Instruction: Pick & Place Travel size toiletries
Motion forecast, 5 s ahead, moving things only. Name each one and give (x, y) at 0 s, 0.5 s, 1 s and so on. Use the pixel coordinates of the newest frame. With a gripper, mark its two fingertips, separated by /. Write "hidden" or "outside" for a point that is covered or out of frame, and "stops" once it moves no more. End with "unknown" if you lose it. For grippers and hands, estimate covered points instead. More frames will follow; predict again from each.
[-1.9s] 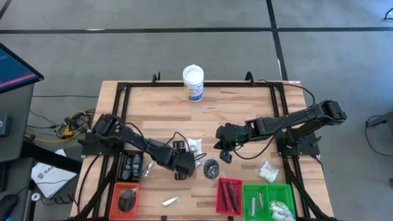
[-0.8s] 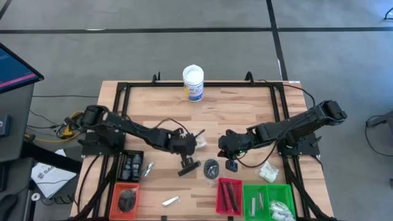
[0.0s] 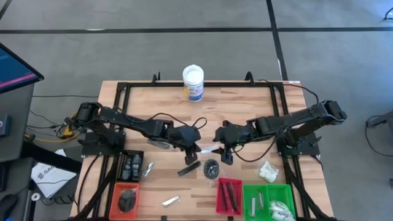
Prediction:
clear bag of white cotton: (209, 149) (210, 149) (212, 148) (213, 148) (214, 151) (220, 156) (236, 166) (253, 175) (270, 183) (280, 188) (280, 189)
robot's left gripper: (200, 150)/(200, 150) (207, 149)/(207, 149) (207, 147)/(207, 147) (206, 149)/(206, 149) (207, 148)/(207, 148) (205, 131)/(207, 136) (205, 141)/(207, 146) (206, 154)/(208, 159) (208, 146)/(211, 151) (212, 145)/(215, 149) (212, 145)/(215, 148)
robot's right gripper: (212, 152)/(213, 142) (214, 152)/(214, 142) (215, 153)/(215, 143) (215, 151)/(215, 144) (216, 148)/(216, 148) (221, 153)/(221, 153) (239, 167)/(239, 167) (267, 181)/(267, 181) (285, 187)/(285, 187) stops

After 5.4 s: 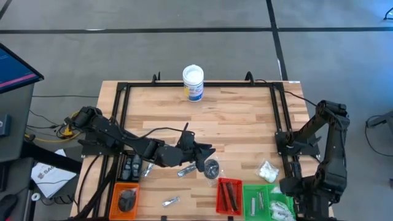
clear bag of white cotton: (279, 190) (278, 194) (277, 198) (278, 198) (277, 199) (276, 199) (278, 198) hidden hidden hidden hidden
robot's left gripper: (212, 145)/(215, 149) (212, 150)/(215, 154) (211, 153)/(214, 157) (211, 154)/(214, 157) (211, 153)/(214, 156) stops
robot's right gripper: (284, 189)/(284, 189) (281, 193)/(281, 193) (280, 199)/(280, 199) (282, 199)/(282, 199) (279, 199)/(279, 199) (279, 202)/(279, 202) (284, 205)/(284, 198) (281, 194)/(282, 193) (276, 193)/(276, 193) (275, 200)/(275, 200) (273, 194)/(273, 194)

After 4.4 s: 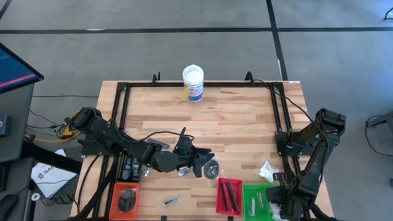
black comb in plastic sleeve: (158, 144) (158, 144) (158, 144) (158, 144) (158, 144) hidden (158, 144) (158, 144) (158, 144) (160, 144) (176, 144)
robot's left gripper: (212, 150)/(214, 154) (212, 150)/(214, 154) (211, 152)/(214, 155) (211, 152)/(214, 156) (211, 152)/(214, 156) (209, 151)/(209, 151) (184, 141)/(184, 141) (162, 146)/(162, 146) (152, 145)/(152, 145) (154, 144)/(154, 144) (170, 146)/(170, 146)
robot's right gripper: (276, 199)/(276, 199) (274, 192)/(274, 192) (277, 202)/(277, 202) (279, 203)/(279, 203) (274, 200)/(274, 200) (258, 181)/(258, 181) (233, 160)/(233, 160) (206, 144)/(206, 144) (191, 139)/(191, 139) (203, 140)/(203, 140) (215, 138)/(215, 138)

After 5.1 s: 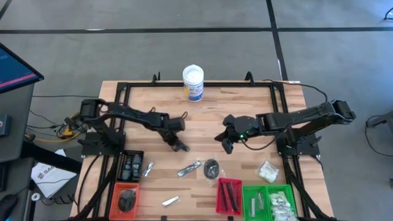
black comb in plastic sleeve: (180, 144) (193, 143) (200, 143) (201, 143) (203, 142) (203, 137) stops
robot's left gripper: (174, 144)/(174, 144) (191, 141)/(191, 141) (197, 140)/(197, 140) (196, 154)/(196, 154) (210, 149)/(210, 149) (219, 141)/(219, 141) (217, 140)/(217, 140) (198, 139)/(198, 139) (196, 139)/(196, 139) (195, 136)/(195, 136) (196, 139)/(196, 139)
robot's right gripper: (215, 139)/(215, 139) (215, 139)/(215, 139) (217, 139)/(217, 139) (217, 140)/(217, 140) (218, 146)/(218, 146) (218, 146)/(218, 146) (217, 144)/(217, 144) (217, 143)/(217, 143) (216, 134)/(217, 133) (215, 133)/(216, 127) (218, 133)/(218, 125)

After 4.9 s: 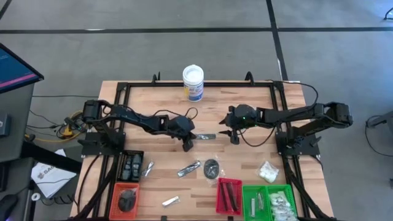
black comb in plastic sleeve: (204, 137) (204, 137) (204, 137) (204, 137) (204, 137) (204, 137) (204, 137) (204, 136) (206, 125) (210, 109) (215, 113)
robot's left gripper: (196, 138)/(196, 138) (197, 138)/(197, 139) (196, 142)/(196, 142) (196, 139)/(196, 139) (196, 140)/(196, 140) (195, 140)/(195, 140) (194, 141)/(194, 141) (194, 141)/(194, 141) (197, 126)/(197, 127) (192, 110)/(194, 112) (194, 115)/(196, 117)
robot's right gripper: (219, 132)/(218, 124) (218, 131)/(218, 124) (214, 142)/(214, 134) (213, 135)/(215, 127) (213, 133)/(214, 126) (214, 137)/(215, 130) (210, 140)/(210, 134) (210, 137)/(210, 136) (210, 129)/(210, 129) (215, 113)/(215, 113) (219, 120)/(219, 120)

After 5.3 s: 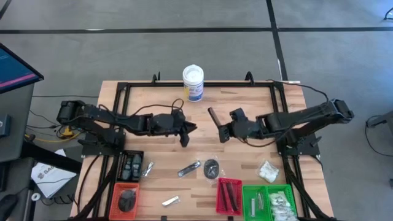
black comb in plastic sleeve: (215, 118) (213, 140) (221, 165) (226, 186) (227, 194) (226, 195) stops
robot's left gripper: (196, 125)/(197, 127) (196, 134)/(197, 136) (195, 140)/(196, 143) (195, 141)/(196, 143) (195, 143)/(196, 145) (195, 143)/(196, 145) (195, 143)/(196, 145) (195, 143)/(196, 145) (195, 143)/(196, 145) (195, 150)/(195, 152) (194, 152)/(194, 154)
robot's right gripper: (219, 126)/(219, 126) (217, 148)/(217, 148) (225, 174)/(225, 174) (231, 194)/(231, 194) (231, 203)/(231, 203) (233, 201)/(233, 201) (232, 202)/(233, 202) (231, 203)/(236, 200) (236, 191)/(241, 188) (230, 182)/(235, 179) (229, 176)/(234, 173)

